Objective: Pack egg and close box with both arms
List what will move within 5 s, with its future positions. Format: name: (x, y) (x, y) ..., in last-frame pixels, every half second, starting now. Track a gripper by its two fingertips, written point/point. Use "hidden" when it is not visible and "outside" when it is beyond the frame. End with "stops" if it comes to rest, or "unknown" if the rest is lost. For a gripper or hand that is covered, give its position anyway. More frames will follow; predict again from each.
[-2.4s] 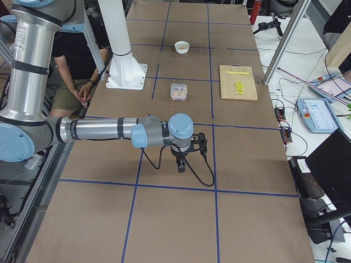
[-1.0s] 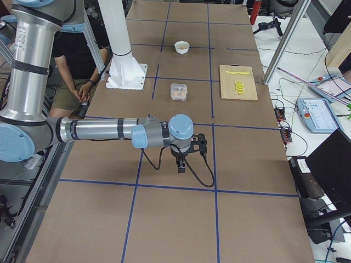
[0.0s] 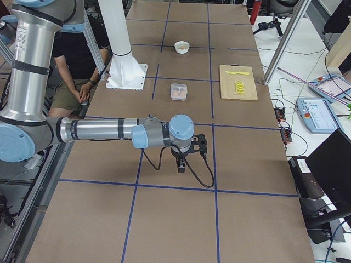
robot's left gripper: outside/(191, 3) (191, 14)/(186, 16) (185, 28)/(180, 30) (180, 41)/(174, 42) (177, 46)/(171, 48) (180, 45)/(174, 46) (184, 46)/(178, 48) (185, 47)/(179, 49) stops

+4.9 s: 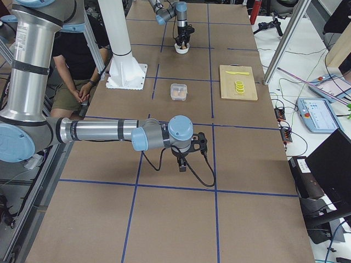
brown egg: (183, 47) (184, 50) (186, 52) (186, 60) (181, 78) (179, 81) (178, 84) (177, 88) (176, 89) hidden hidden
robot's left gripper: (185, 50)/(180, 52) (186, 46)/(182, 48) (191, 44)/(188, 47) (184, 61)/(184, 64) (180, 80)/(181, 83) (177, 85)/(178, 87) (176, 85)/(177, 88) (176, 84)/(177, 88) (176, 84)/(177, 88) (180, 73)/(180, 76) (187, 54)/(186, 57)
robot's right gripper: (179, 149)/(182, 167) (179, 149)/(182, 167) (179, 148)/(182, 166) (179, 148)/(181, 165) (179, 148)/(181, 166) (179, 148)/(181, 166) (179, 148)/(181, 166) (178, 148)/(181, 166) (179, 148)/(181, 166) (181, 141)/(182, 159) (185, 116)/(185, 131)

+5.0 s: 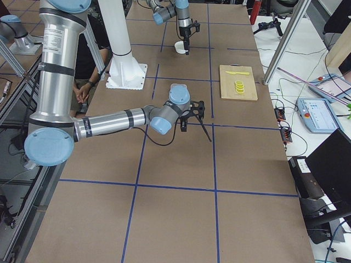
robot's left gripper: (187, 53)/(186, 57) (191, 48)/(190, 52) (196, 40)/(195, 44) (200, 28)/(197, 32) (197, 18)/(193, 21) (198, 4)/(194, 8) outside outside outside stops
robot's right gripper: (185, 114)/(185, 129) (183, 86)/(181, 99) (181, 58)/(178, 70) (185, 49)/(181, 61) (193, 60)/(189, 73) (192, 91)/(191, 106) (186, 123)/(187, 141) (179, 136)/(180, 155) (173, 140)/(175, 158) (171, 143)/(172, 162) (171, 144)/(173, 162)

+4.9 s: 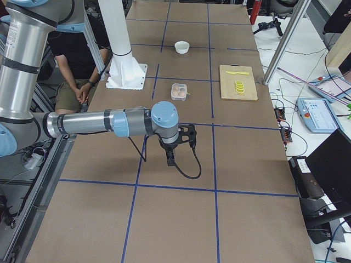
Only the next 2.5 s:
robot's right gripper: (171, 144)/(172, 162) (172, 145)/(173, 163) (174, 152)/(175, 170) (174, 156)/(174, 174) stops

